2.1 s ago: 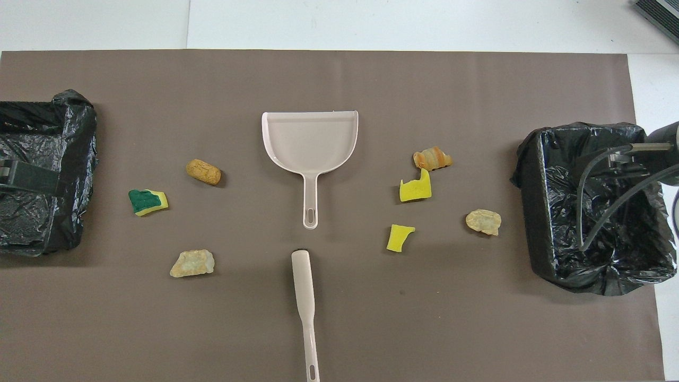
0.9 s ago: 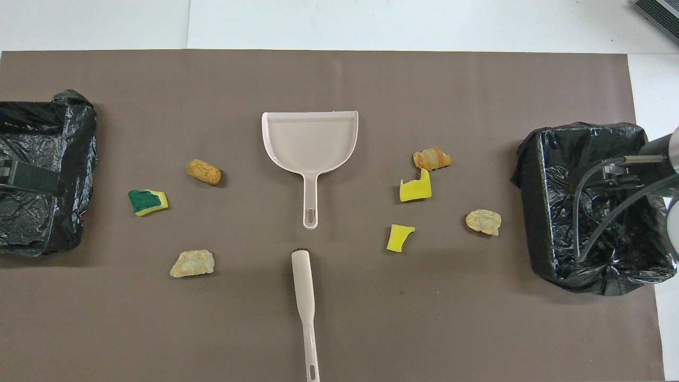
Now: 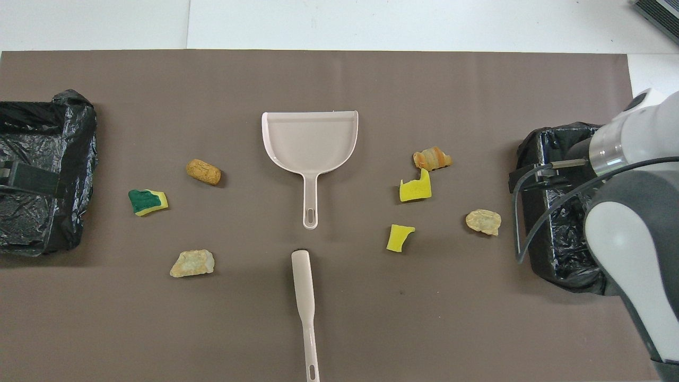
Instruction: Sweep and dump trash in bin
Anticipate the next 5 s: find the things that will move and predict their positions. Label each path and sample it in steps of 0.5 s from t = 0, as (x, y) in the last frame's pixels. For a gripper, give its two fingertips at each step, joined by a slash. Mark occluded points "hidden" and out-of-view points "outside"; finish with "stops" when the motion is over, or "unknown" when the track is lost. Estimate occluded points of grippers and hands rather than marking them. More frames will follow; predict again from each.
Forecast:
beige hand brush: (307, 312) (307, 312) (307, 312) (307, 312) (307, 312) (307, 312) (306, 312) (303, 312) (279, 310) (218, 322) (202, 323)
robot's left gripper: (58, 190)/outside (48, 192)/outside (139, 226)/(76, 227) (272, 290)/(221, 290) (328, 321)/(285, 325) (323, 326)/(288, 328) (322, 339)/(289, 340) (312, 338)/(301, 339) (288, 326)/(276, 327) (230, 347)/(219, 353) (228, 336)/(218, 346)
robot's right gripper: (564, 183)/(515, 186) (488, 164)/(443, 165) (411, 149)/(369, 150) (403, 147)/(362, 147) (405, 146)/(364, 146) (406, 146)/(365, 146) (406, 146)/(365, 146) (406, 146)/(365, 146) (406, 143)/(364, 143) (381, 145)/(339, 145) (354, 166)/(313, 166)

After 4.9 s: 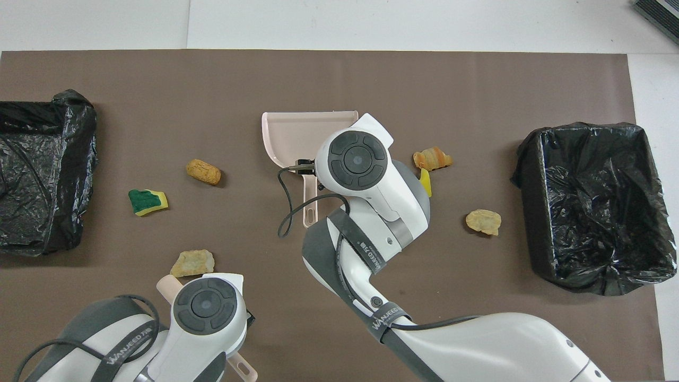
beige dustpan: (310, 154) (310, 154) (310, 154) (310, 154) (310, 154) (309, 154) (308, 153) (312, 149) (328, 142) (323, 166) (317, 189)
beige hand brush: (205, 327) (192, 295) (176, 260) (147, 232) (120, 212) (103, 205) (108, 219) (134, 221) (158, 218) (160, 205) (149, 194)
green and yellow sponge piece: (147, 202) (147, 202) (147, 202) (147, 202) (147, 202) (145, 202) (142, 202) (159, 206) (182, 203) (192, 189) (181, 178)
pale pastry chunk: (192, 263) hidden hidden (179, 223) (177, 224) (176, 225) (177, 225) (185, 228) (201, 233) (206, 237) (206, 237)
robot's left gripper: (229, 341)/(219, 351) (230, 296)/(224, 307) (210, 258)/(205, 269) (180, 230)/(174, 241) (122, 216)/(111, 223) (117, 235)/(105, 237) (98, 246)/(86, 245) (135, 246)/(124, 245) (158, 244)/(147, 243) (159, 229)/(147, 228) (147, 218)/(136, 217)
robot's right gripper: (354, 166)/(313, 166) (350, 170)/(309, 171) (337, 196)/(297, 198) (334, 202)/(300, 205) (326, 205)/(306, 207) (324, 204)/(307, 206) (322, 206)/(308, 208) (337, 193)/(324, 198) (379, 173)/(369, 183) (388, 173)/(384, 187) (377, 187)/(376, 202)

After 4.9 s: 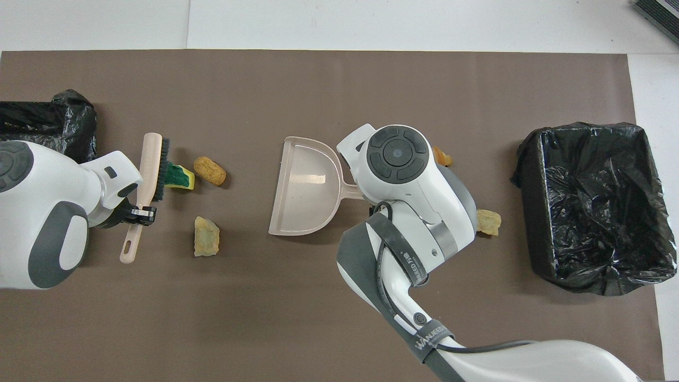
beige hand brush: (145, 194) (175, 196) (220, 207) (276, 231) (268, 250) (218, 255) (173, 258) (193, 261) (234, 249) (275, 254) (276, 271)
brown nugget: (210, 171) (224, 169) (254, 173) (311, 197) (315, 202) (315, 202) (315, 202) (315, 202) (315, 202) (317, 195) (316, 193)
green and yellow sponge piece: (177, 177) (205, 183) (248, 196) (300, 218) (294, 227) (238, 232) (191, 234) (214, 226) (254, 205) (291, 202) (299, 208)
pale pastry chunk: (206, 237) (206, 237) (206, 237) hidden hidden hidden (197, 239) (212, 239) (249, 221) (294, 220) (302, 224)
robot's left gripper: (146, 219)/(134, 218) (163, 215)/(152, 214) (215, 231)/(205, 228) (278, 256)/(268, 252) (273, 272)/(261, 271) (229, 275)/(218, 279) (184, 274)/(173, 280) (206, 281)/(195, 285) (247, 267)/(237, 271) (290, 275)/(280, 277) (290, 293)/(279, 294)
robot's right gripper: (378, 185)/(376, 199) (373, 197)/(372, 211) stops

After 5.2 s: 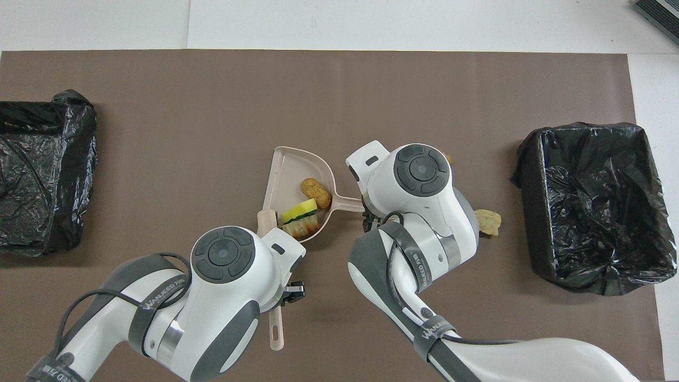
beige dustpan: (310, 197) (310, 197) (331, 195) (389, 183) (480, 166) (579, 170) (659, 207) (671, 224) (652, 216) (579, 190) (463, 164)
beige hand brush: (272, 277) (261, 280) (263, 304) (277, 326) (281, 335) stops
brown nugget: (316, 193) (316, 192) (340, 189) (396, 176) (482, 158) (569, 161) (625, 192) (600, 199) (598, 198) hidden hidden
green and yellow sponge piece: (298, 211) (297, 212) (323, 211) (381, 199) (468, 181) (555, 183) (611, 213) (580, 221) (580, 222) hidden hidden
pale pastry chunk: (300, 226) (298, 227) (326, 226) (386, 215) (473, 199) (561, 202) (621, 233) (593, 235) (594, 236) hidden hidden
robot's left gripper: (283, 299)/(271, 301) (272, 302)/(260, 305) (272, 334)/(259, 337) (288, 358)/(276, 359) (288, 364)/(277, 365) (293, 362)/(282, 363) (304, 354)/(278, 356) (284, 285)/(238, 285) (182, 227)/(125, 222) (107, 206)/(42, 204) (79, 180)/(13, 178)
robot's right gripper: (370, 198)/(368, 212) (370, 198)/(368, 212) (391, 186)/(391, 201) (465, 167)/(467, 183) (561, 145)/(561, 161) outside outside outside outside outside/(678, 207) (537, 178)/(531, 194)

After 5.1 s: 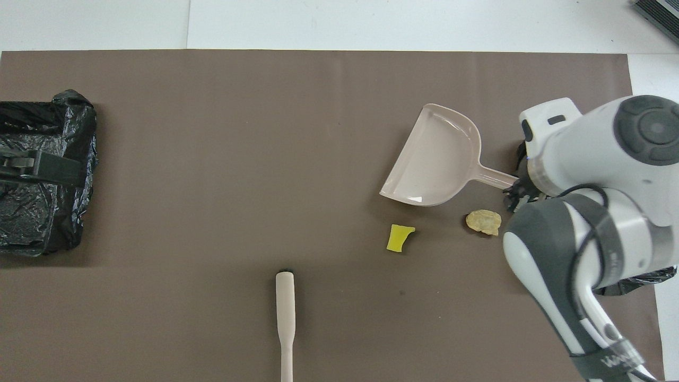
beige dustpan: (445, 160) (378, 136) (323, 137) (303, 138) (297, 140) stops
robot's left gripper: (79, 179)/(14, 176) (69, 180)/(2, 178) stops
robot's right gripper: (517, 176)/(510, 190) (424, 166)/(414, 176) (348, 182)/(335, 185) (305, 192)/(291, 192) (313, 192)/(277, 189) (309, 238)/(265, 236) (307, 311)/(264, 307) (312, 357)/(271, 355) (307, 364)/(278, 362) (306, 367)/(276, 367) (302, 370)/(284, 371)

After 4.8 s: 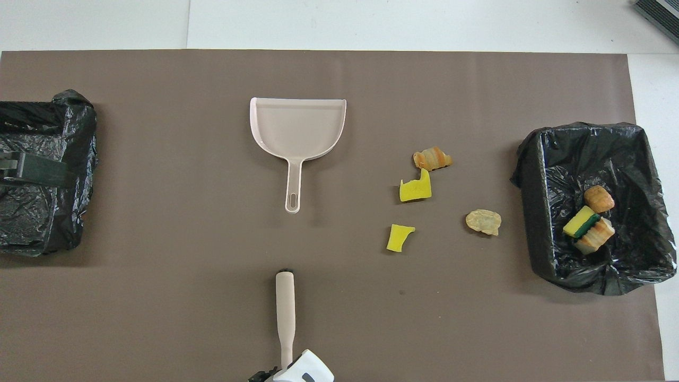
beige hand brush: (285, 333) (293, 336) (313, 313) (368, 270) (460, 234) (500, 241) (502, 247) (486, 248) (506, 240) (495, 246) (453, 249)
flat oval chip: (483, 222) (483, 222) (483, 222) (483, 222) (483, 222) (483, 222) (483, 221) (471, 225) (471, 226) (466, 227) (454, 231)
robot's right gripper: (305, 369)/(278, 369) (301, 373)/(290, 373) (304, 355)/(291, 354) (372, 312)/(358, 312) (468, 269)/(454, 267) (512, 280)/(499, 278) (510, 285)/(498, 284) (493, 286)/(481, 285) (519, 277)/(506, 277) (513, 283)/(501, 284) (462, 285)/(451, 285)

